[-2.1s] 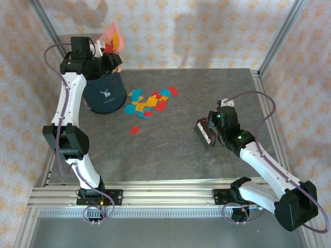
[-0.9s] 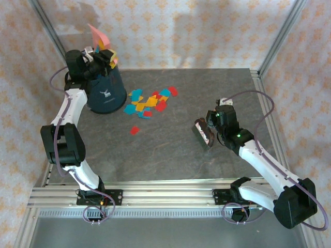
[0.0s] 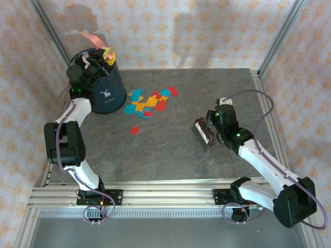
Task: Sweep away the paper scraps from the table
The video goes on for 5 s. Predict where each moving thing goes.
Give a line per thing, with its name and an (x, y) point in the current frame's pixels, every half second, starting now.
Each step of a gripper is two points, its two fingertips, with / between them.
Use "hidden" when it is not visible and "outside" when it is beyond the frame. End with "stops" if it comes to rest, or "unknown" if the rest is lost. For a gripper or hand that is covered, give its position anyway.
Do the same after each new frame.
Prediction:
pink dustpan: (96, 42) (97, 43) (100, 53) (106, 75) (111, 97) (111, 99) (111, 99) (112, 100) (116, 102) (123, 104) (133, 112)
brown hand brush: (204, 132) (204, 132) (198, 131) (184, 123) (167, 101) (161, 90) (165, 92) (171, 97) (178, 105) (187, 115) (193, 120)
red paper scrap: (173, 91) (173, 91) (173, 91) (173, 91) (173, 91) (173, 91) (173, 92) (173, 91) (178, 96) (187, 105) (191, 109)
red paper scrap: (161, 106) (161, 106) (161, 106) (161, 106) hidden (161, 106) (161, 106) (165, 110) (172, 117) (181, 128) (187, 133)
yellow paper scrap: (152, 102) (152, 102) (152, 102) (152, 102) (152, 102) (152, 102) (152, 102) (156, 105) (162, 112) (170, 122) (176, 129)
robot's left gripper: (112, 52)/(109, 49) (112, 53)/(109, 50) (114, 68)/(114, 65) (116, 99)/(119, 98) (112, 120)/(116, 119) (112, 122)/(116, 122) (112, 122)/(116, 122) (112, 123)/(116, 123) (114, 123)/(118, 123) (120, 125)/(124, 126) (128, 131)/(132, 131)
robot's right gripper: (211, 112)/(215, 113) (210, 112)/(214, 113) (207, 112)/(211, 113) (196, 108)/(199, 110) (182, 84)/(185, 86) (179, 78)/(181, 81) (185, 82)/(186, 85) (189, 88)/(190, 91) (199, 94)/(201, 98) (209, 106)/(211, 110) (216, 114)/(218, 117)

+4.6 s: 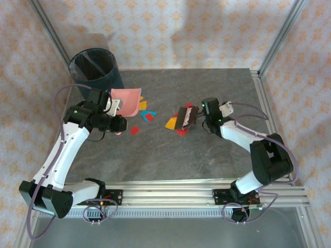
pink dustpan: (125, 105) (135, 113) (145, 122) (155, 132) (164, 148) (167, 158) (172, 158) (177, 153) (177, 151) (173, 148) (172, 147)
brown hand brush: (188, 117) (195, 121) (201, 125) (208, 129) (220, 133) (220, 136) (213, 136) (204, 138) (199, 141) (207, 129) (211, 119)
red paper scrap: (189, 106) (192, 109) (194, 112) (196, 115) stops
red paper scrap: (183, 130) (188, 134) (194, 138) (199, 141) (200, 141) (200, 141) (198, 141) (191, 146) (184, 149) (179, 147) (177, 146)
yellow paper scrap: (172, 123) (177, 130) (182, 137) (187, 143) (187, 143) (187, 143) (186, 143) (182, 142) (180, 139) (174, 137) (172, 136)
robot's left gripper: (121, 126)/(125, 126) (129, 132)/(133, 133) (133, 137)/(137, 138) (140, 146)/(143, 148) (146, 158)/(149, 161) (148, 167)/(150, 170) (154, 163)/(156, 166) (158, 160)/(161, 163) (159, 158)/(161, 160) (154, 156)/(157, 159) (153, 155)/(156, 157)
robot's right gripper: (210, 109)/(212, 112) (216, 113)/(218, 116) (210, 107)/(213, 110) (217, 108)/(221, 110) (225, 112)/(230, 113) (224, 116)/(229, 117) (216, 116)/(220, 116) (207, 117)/(211, 117) (201, 119)/(204, 119) (213, 111)/(217, 111) (223, 101)/(227, 102)

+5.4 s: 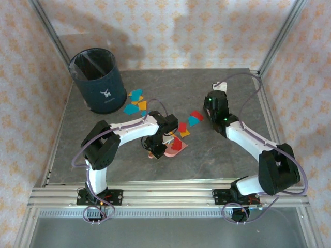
pink dustpan: (171, 146) (173, 144) (174, 143) (175, 143) (175, 143) (175, 143) (175, 143) (176, 142) (177, 136) (174, 122) (159, 100)
brown hand brush: (213, 113) (203, 114) (194, 117) (189, 123) (189, 125) (190, 124) (190, 126) (190, 127) (202, 122) (208, 124) (205, 127)
red paper scrap: (197, 115) (193, 117) (187, 122) (182, 129) (180, 132) (180, 133) (179, 133) (179, 134) (181, 126) (176, 112) (160, 89)
red paper scrap: (176, 145) (178, 143) (177, 143) (175, 145) (175, 145) (175, 145) (175, 145) (175, 145) (177, 139) (174, 126) (161, 103)
blue paper scrap: (193, 121) (190, 123) (185, 127) (181, 135) (180, 138) (180, 138) (180, 139) (180, 139) (182, 133) (179, 119) (164, 95)
yellow paper scrap: (171, 135) (172, 133) (173, 132) (172, 133) hidden hidden hidden hidden (171, 134) (167, 124) (153, 102)
robot's left gripper: (154, 155)/(156, 157) (156, 153)/(159, 155) (157, 152)/(160, 155) (158, 152)/(160, 154) (158, 152)/(161, 155) (158, 152)/(161, 155) (159, 153)/(162, 155) (160, 152)/(162, 154) (161, 148)/(164, 151) (158, 138)/(161, 140) (144, 112)/(147, 114)
robot's right gripper: (213, 94)/(217, 94) (202, 95)/(206, 94) (192, 100)/(196, 99) (188, 105)/(192, 104) (187, 107)/(191, 106) (198, 104)/(202, 103) (194, 107)/(198, 107) (191, 109)/(195, 108) (208, 103)/(212, 103) (217, 106)/(221, 107) (207, 110)/(212, 110)

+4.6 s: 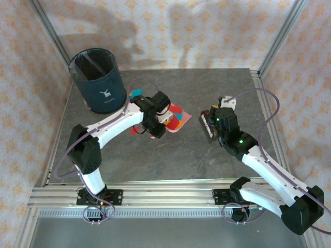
pink dustpan: (173, 119) (156, 95) (139, 71) (123, 60) (114, 55) (109, 51) (105, 44) (102, 43) (100, 43) (97, 43) (103, 48)
brown hand brush: (209, 125) (204, 128) (199, 131) (197, 132) (197, 132) (197, 133) (197, 133) (196, 133) (196, 133) (195, 133) (189, 131)
red paper scrap: (175, 109) (157, 84) (138, 59) (121, 49) (109, 48) (102, 48) (98, 47) hidden hidden hidden hidden
red paper scrap: (173, 123) (158, 98) (143, 73) (128, 61) (117, 56) (109, 52) (103, 49) hidden hidden hidden hidden
blue paper scrap: (178, 116) (161, 90) (144, 65) (127, 52) (114, 49) (105, 48) (100, 46) hidden hidden hidden hidden
yellow paper scrap: (165, 121) (150, 98) (134, 74) (121, 64) (111, 60) (106, 58) (103, 53) hidden hidden hidden hidden
robot's left gripper: (157, 133)/(160, 135) (140, 107)/(144, 109) (132, 88)/(135, 88) (124, 80)/(128, 80) (118, 76)/(121, 74) (118, 70)/(119, 67) (116, 61)/(116, 58) (115, 55)/(114, 51) (115, 57)/(113, 54) (112, 55)/(109, 51) (116, 60)/(115, 56)
robot's right gripper: (215, 107)/(220, 107) (206, 111)/(210, 111) (203, 112)/(207, 113) (202, 113)/(206, 113) (202, 113)/(206, 113) (201, 113)/(205, 114) (201, 113)/(205, 114) (200, 114)/(205, 114) (200, 113)/(204, 114) (200, 114)/(204, 114) (198, 112)/(202, 112)

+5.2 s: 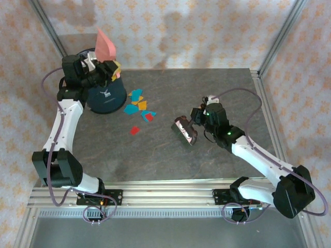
pink dustpan: (106, 51) (108, 72) (110, 93) (109, 96) (110, 96) (110, 96) (112, 97) (115, 97) (116, 99) (116, 99) (119, 100)
brown hand brush: (186, 130) (168, 116) (151, 101) (142, 96) (144, 100) (149, 104) (166, 109) (181, 114) (176, 115) (152, 123) (153, 123)
red paper scrap: (149, 117) (149, 117) (149, 117) (149, 117) (149, 117) (151, 119) (167, 125) (185, 131) (190, 134) stops
blue paper scrap: (130, 109) (130, 109) (130, 109) (130, 109) (130, 110) (137, 114) (155, 119) (174, 125) (180, 130) stops
blue paper scrap: (136, 95) (136, 95) (136, 95) hidden (136, 95) (142, 98) (160, 104) (180, 109) (188, 111) hidden hidden
yellow paper scrap: (142, 105) hidden hidden (142, 105) hidden hidden hidden hidden (193, 121) stops
robot's left gripper: (119, 69)/(119, 66) (115, 105)/(119, 103) (113, 119)/(116, 118) (112, 118)/(115, 117) (112, 118)/(116, 117) (112, 118)/(116, 117) (114, 118)/(117, 118) (116, 120)/(120, 119) stops
robot's right gripper: (194, 110)/(198, 110) (179, 98)/(182, 100) (169, 86)/(171, 89) (161, 83)/(163, 86) (161, 87)/(163, 90) (166, 89)/(168, 92) (179, 92)/(182, 94) (195, 94)/(199, 96) (187, 92)/(191, 93) (151, 103)/(154, 104) (140, 107)/(144, 107)

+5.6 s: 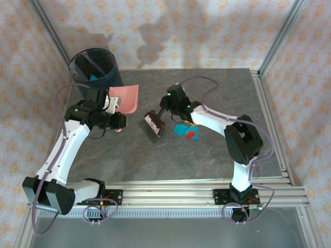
pink dustpan: (123, 102) (129, 106) (137, 111) (149, 124) (160, 137) (164, 143) (167, 143) (170, 143) (173, 142) (174, 140) (174, 139)
brown hand brush: (153, 124) (168, 121) (181, 118) (195, 120) (216, 127) (216, 132) (206, 132) (197, 132) (195, 130) (205, 124) (213, 120)
red paper scrap: (190, 134) (191, 134) (192, 134) (192, 134) (192, 134) (190, 135) (184, 137) (179, 138) stops
robot's left gripper: (121, 123)/(125, 123) (126, 126)/(130, 126) (129, 130)/(133, 130) (137, 139)/(140, 141) (144, 151)/(147, 153) (147, 152)/(149, 155) (152, 151)/(154, 154) (155, 150)/(157, 153) (155, 150)/(157, 153) (155, 150)/(158, 152) (158, 147)/(160, 149)
robot's right gripper: (163, 102)/(166, 103) (189, 100)/(193, 102) (189, 99)/(193, 101) (205, 95)/(209, 96) (222, 108)/(227, 109) (215, 111)/(220, 111) (207, 109)/(212, 110) (197, 109)/(202, 109) (191, 111)/(195, 111) (210, 107)/(215, 107) (207, 102)/(211, 102)

